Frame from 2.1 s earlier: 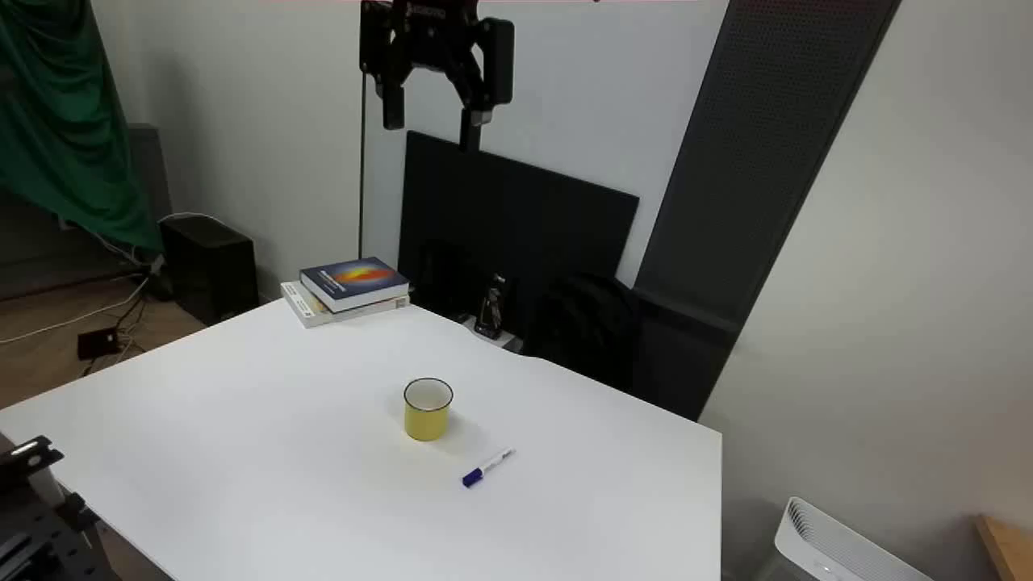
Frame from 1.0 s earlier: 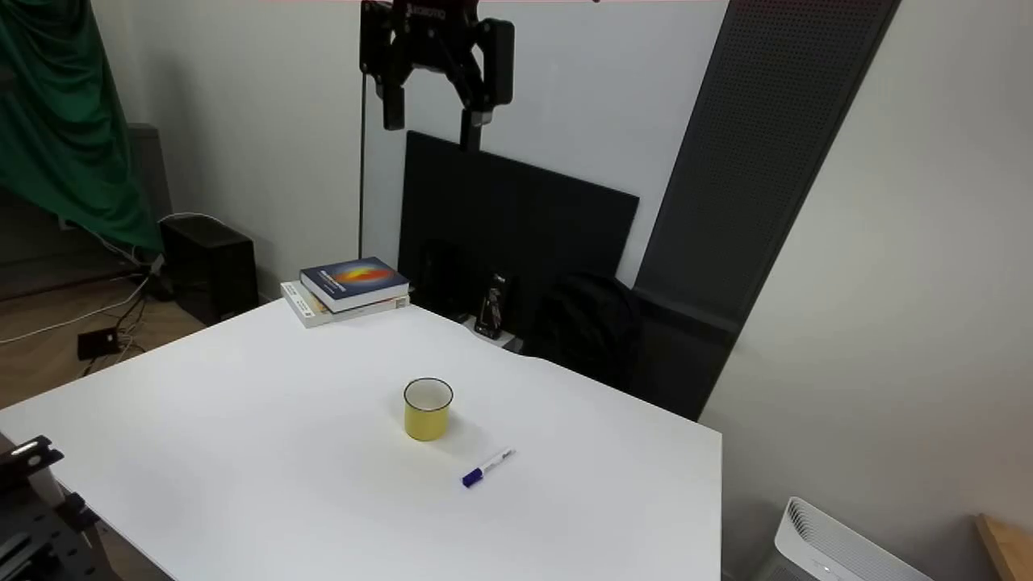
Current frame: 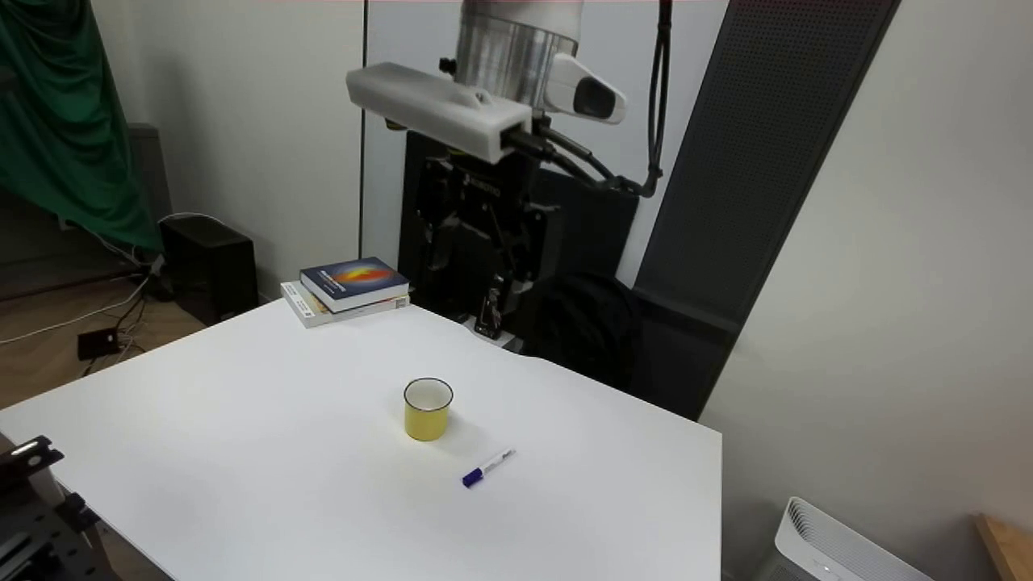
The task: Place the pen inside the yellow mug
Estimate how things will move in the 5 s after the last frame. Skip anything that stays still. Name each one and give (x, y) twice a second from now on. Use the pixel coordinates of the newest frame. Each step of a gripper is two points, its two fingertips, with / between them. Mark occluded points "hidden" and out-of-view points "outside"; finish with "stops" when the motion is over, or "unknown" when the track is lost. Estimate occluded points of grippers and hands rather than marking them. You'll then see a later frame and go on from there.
gripper: (506, 305)/(443, 267) (561, 359)/(502, 320) (597, 392)/(548, 352) (564, 391)/(527, 356) (538, 391)/(505, 359) (537, 394)/(504, 362) (537, 393)/(504, 362) (538, 402)/(504, 370) (546, 426)/(515, 395) (534, 439)/(505, 411) (518, 458)/(491, 430)

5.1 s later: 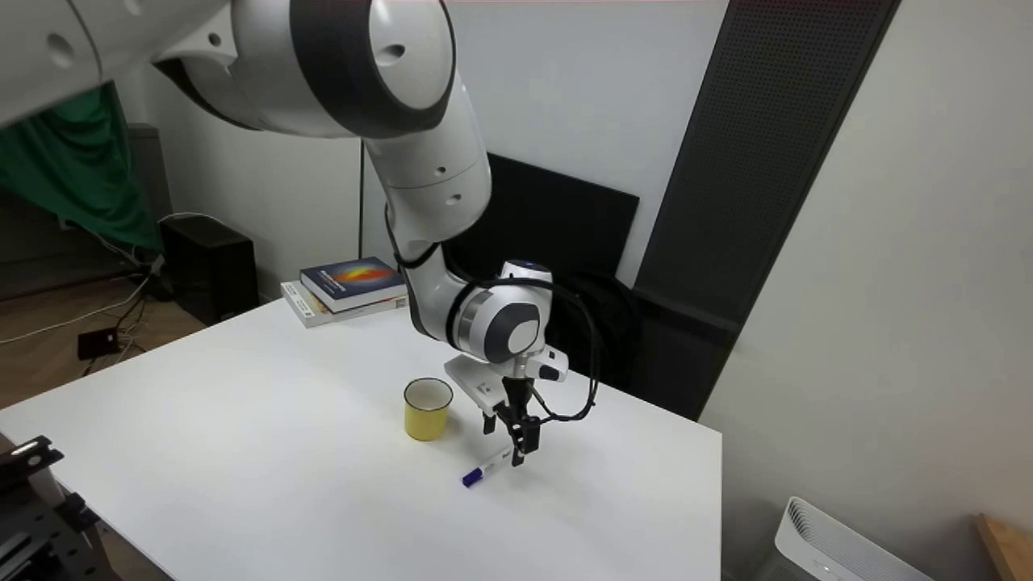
white pen with blue cap: (487, 468) (487, 468) (487, 468) (487, 468) (487, 468) (490, 468) (500, 457) (510, 438) (504, 394) (465, 370) (417, 357)
gripper: (517, 461)/(490, 432) (510, 468)/(484, 438) (502, 473)/(476, 444) (501, 477)/(475, 448) (500, 482)/(473, 453) (493, 483)/(479, 467) (496, 478)/(490, 471) (507, 446)/(502, 440) (505, 397)/(499, 392) (466, 377)/(461, 373) (408, 358)/(404, 353)

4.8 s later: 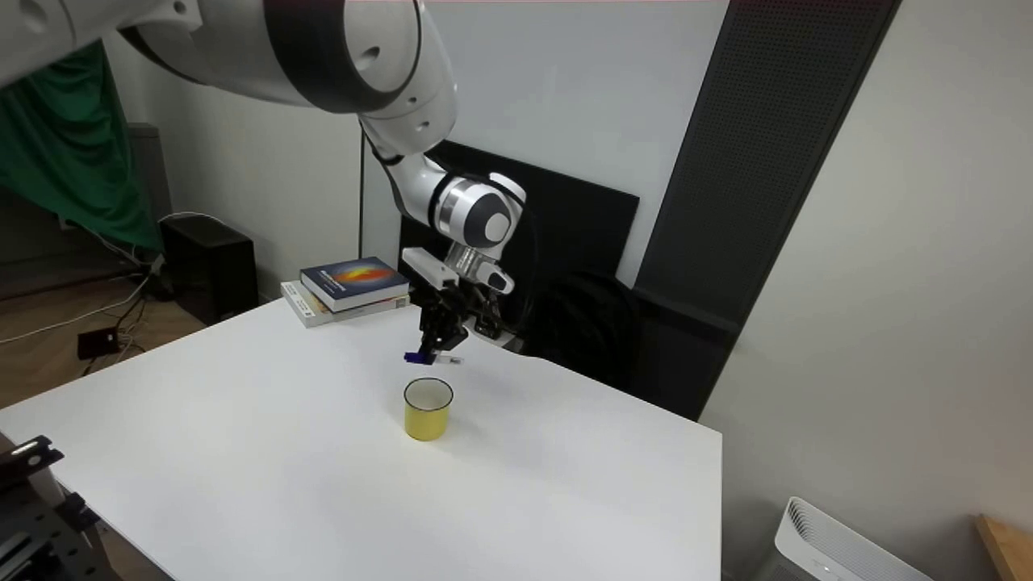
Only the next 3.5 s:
white pen with blue cap: (431, 358) (399, 356) (402, 373) (405, 379) (409, 385) (415, 390) (420, 398) (424, 408)
gripper: (429, 364)/(425, 359) (392, 359)/(388, 354) (396, 375)/(393, 369) (397, 379)/(395, 372) (401, 385)/(399, 379) (409, 392)/(408, 385) (414, 399)/(411, 383) (426, 393)/(417, 364)

